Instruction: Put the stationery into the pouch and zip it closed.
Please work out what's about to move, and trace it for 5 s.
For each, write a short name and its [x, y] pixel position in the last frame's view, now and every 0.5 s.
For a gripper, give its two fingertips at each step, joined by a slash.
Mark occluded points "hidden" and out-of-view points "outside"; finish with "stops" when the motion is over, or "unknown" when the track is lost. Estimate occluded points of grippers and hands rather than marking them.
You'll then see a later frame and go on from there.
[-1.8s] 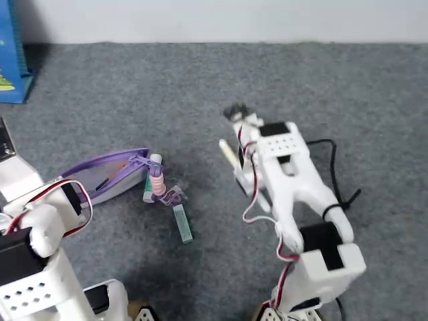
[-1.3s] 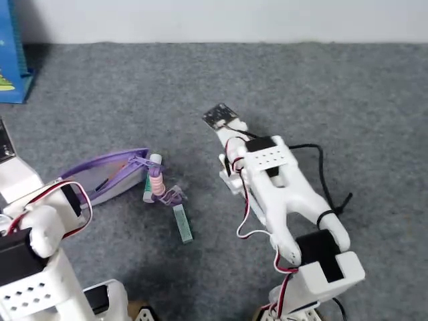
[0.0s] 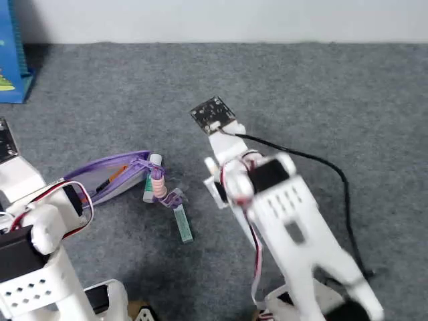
purple mesh zipper pouch: [104, 180] [104, 180] [104, 180] [105, 180] [106, 182] [106, 181] [106, 181] [86, 187] stops
cream and pale blue pen: [233, 203] [176, 175] [130, 136] [128, 149] [115, 181] [112, 188] [112, 188] hidden hidden hidden hidden
pale green rectangular eraser: [183, 223] [183, 223] [183, 223] hidden hidden [183, 223] [183, 223] hidden [185, 223] [196, 229] [167, 192]
orange and black pen: [106, 183] [106, 183] [106, 183] [106, 185] [106, 185] [106, 185] [106, 185] [88, 190] stops
left gripper: [64, 189]/[68, 193] [64, 189]/[68, 193] [64, 189]/[68, 193] [65, 190]/[69, 194] [65, 190]/[70, 194] [66, 191]/[70, 195] [66, 191]/[70, 195] [47, 195]/[52, 199] stops
right gripper: [218, 183]/[227, 178] [158, 167]/[171, 158] [112, 129]/[130, 117] [115, 145]/[133, 133] [107, 164]/[130, 137] [165, 189]/[190, 171] [189, 224]/[211, 209] [176, 225]/[198, 213] [177, 221]/[189, 216] [184, 217]/[196, 211] [152, 193]/[168, 181]

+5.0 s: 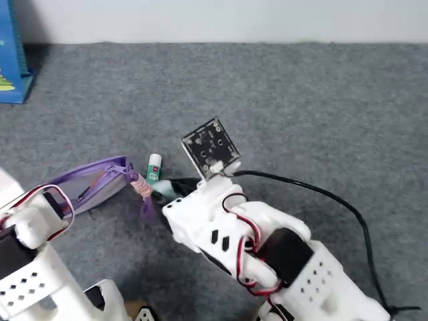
pale green rectangular eraser: [167, 192] [139, 154] [98, 167] [76, 176] [84, 184] [88, 193] [88, 193] [88, 193] [89, 193] [90, 192] [88, 197]
green and white glue stick: [152, 179] [152, 179] [152, 179] [152, 179] [152, 179] [152, 179] [152, 179] hidden hidden [210, 191] [228, 195]
right gripper: [152, 193]/[168, 181] [124, 154]/[142, 140] [82, 167]/[98, 146] [60, 176]/[72, 158] [81, 176]/[96, 156] [114, 161]/[138, 135] [141, 176]/[167, 162] [146, 178]/[165, 171] [169, 179]/[184, 176] [197, 181]/[212, 180] [219, 185]/[235, 183]

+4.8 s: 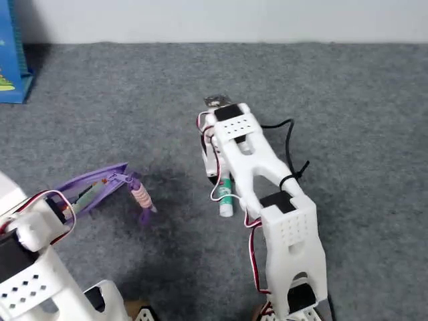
purple mesh zipper pouch: [84, 193] [84, 193] [84, 194] [84, 197] [84, 197] [93, 192] [114, 180] [136, 174] [156, 193] stops
pale green rectangular eraser: [88, 197] [89, 197] [89, 198] [89, 200] [89, 200] [89, 200] hidden hidden [153, 195] stops
green and white glue stick: [225, 193] [232, 199] [237, 203] [238, 204] [239, 206] [240, 204] [240, 195] [236, 185] [219, 174] [195, 182] [170, 190]
orange and black pen: [85, 193] [85, 193] [85, 194] [84, 195] [84, 195] [84, 195] hidden hidden [147, 189] stops
pale yellow pen: [72, 209] [72, 209] [72, 210] [71, 212] [71, 212] [71, 212] hidden hidden [135, 198] stops
left gripper: [47, 201]/[52, 205] [47, 201]/[52, 205] [48, 202]/[53, 206] [49, 203]/[53, 207] [49, 203]/[53, 207] [55, 198]/[60, 202] [70, 185]/[75, 189] [86, 178]/[92, 180] [107, 190]/[112, 193] stops
right gripper: [217, 183]/[232, 182] [223, 188]/[238, 186] [227, 191]/[243, 188] [227, 192]/[244, 188] [228, 195]/[244, 191] [228, 191]/[244, 186] [226, 177]/[247, 171] [222, 166]/[247, 157] [211, 164]/[237, 148] [185, 176]/[217, 149] [160, 187]/[197, 149]

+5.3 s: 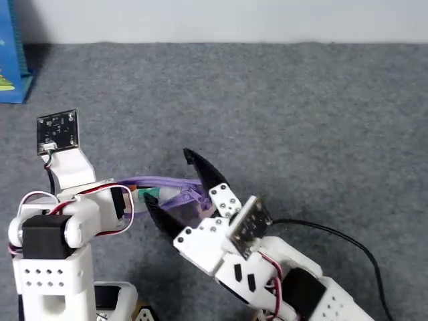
purple mesh zipper pouch: [155, 196] [156, 196] [156, 197] [156, 197] [156, 197] [156, 196] [169, 192] [199, 183] [229, 174] [248, 186] [250, 185]
cream and pale blue pen: hidden hidden hidden hidden hidden hidden hidden hidden [249, 164] [258, 171] [260, 170]
pale green rectangular eraser: [152, 197] [152, 197] [152, 197] [152, 197] [152, 197] [152, 197] [152, 197] hidden hidden [234, 169] [234, 168]
green and white glue stick: [155, 195] [156, 195] [156, 195] [156, 195] [156, 195] [156, 195] [156, 195] hidden hidden [240, 172] [241, 172]
pale yellow pen: [134, 199] [134, 199] [134, 199] [134, 199] [134, 199] [134, 199] [134, 199] hidden hidden [220, 179] [220, 178]
left gripper: [107, 191]/[112, 194] [107, 191]/[112, 194] [107, 191]/[112, 194] [107, 191]/[112, 194] [107, 192]/[112, 195] [107, 192]/[112, 195] [123, 184]/[133, 190] [164, 161]/[183, 177] [205, 139]/[234, 164] [190, 160]/[223, 193] [201, 181]/[231, 225]
right gripper: [145, 195]/[185, 149] [163, 198]/[195, 165] [181, 202]/[205, 182] [196, 204]/[213, 195] [199, 203]/[215, 195] [202, 201]/[217, 195] [208, 204]/[222, 199] [219, 216]/[233, 209] [231, 227]/[243, 219] [246, 220]/[259, 214] [251, 214]/[265, 207]

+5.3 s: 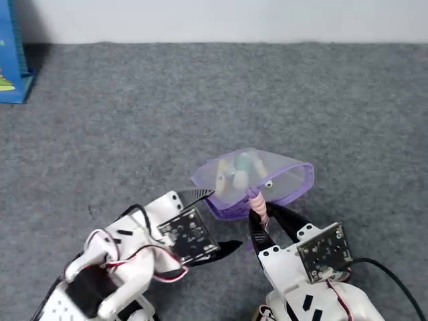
purple mesh zipper pouch: [251, 183] [251, 183] [251, 181] [251, 181] [250, 180] [245, 176] [241, 179] [235, 183] [229, 192] [221, 201] [187, 184]
cream and pale blue pen: [261, 169] [261, 169] [261, 169] [261, 167] [260, 165] [257, 163] [254, 166] [248, 169] hidden hidden hidden
green and white glue stick: [241, 171] [241, 171] [242, 171] [242, 170] [242, 169] [240, 167] [236, 168] [231, 171] hidden hidden [200, 192]
pale yellow pen: [221, 177] [221, 177] [221, 176] [222, 176] [223, 176] [220, 174] [215, 176] [210, 180] [204, 190] [199, 201] hidden
left gripper: [215, 191]/[243, 242] [227, 185]/[249, 219] [237, 193]/[247, 214] [239, 196]/[246, 212] [238, 198]/[244, 209] [229, 196]/[234, 205] [219, 203]/[224, 212] [210, 207]/[215, 216] [186, 198]/[213, 222] [149, 180]/[208, 220] [100, 166]/[170, 181]
right gripper: [252, 211]/[265, 205] [252, 211]/[265, 205] [252, 211]/[265, 205] [269, 201]/[283, 195] [288, 191]/[302, 185] [314, 177]/[329, 173] [347, 168]/[362, 166] [362, 175]/[372, 176] [360, 183]/[373, 185] [348, 191]/[368, 193] [338, 193]/[357, 194]

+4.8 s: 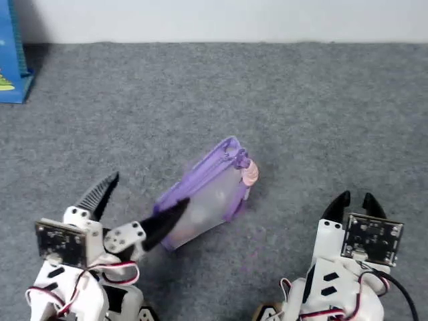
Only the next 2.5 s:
purple mesh zipper pouch: [204, 195] [160, 167] [159, 173] stops
cream and pale blue pen: hidden [188, 162] [177, 164] stops
green and white glue stick: [215, 201] [177, 180] [167, 173] stops
left gripper: [118, 172]/[189, 198] [72, 158]/[141, 156] [86, 175]/[114, 171] [122, 192]/[131, 193] [128, 205]/[136, 207] [130, 214]/[138, 215]
right gripper: [348, 191]/[368, 193] [322, 195]/[340, 195] [301, 195]/[309, 196] [284, 208]/[292, 208] [278, 223]/[286, 223] [276, 235]/[284, 234]

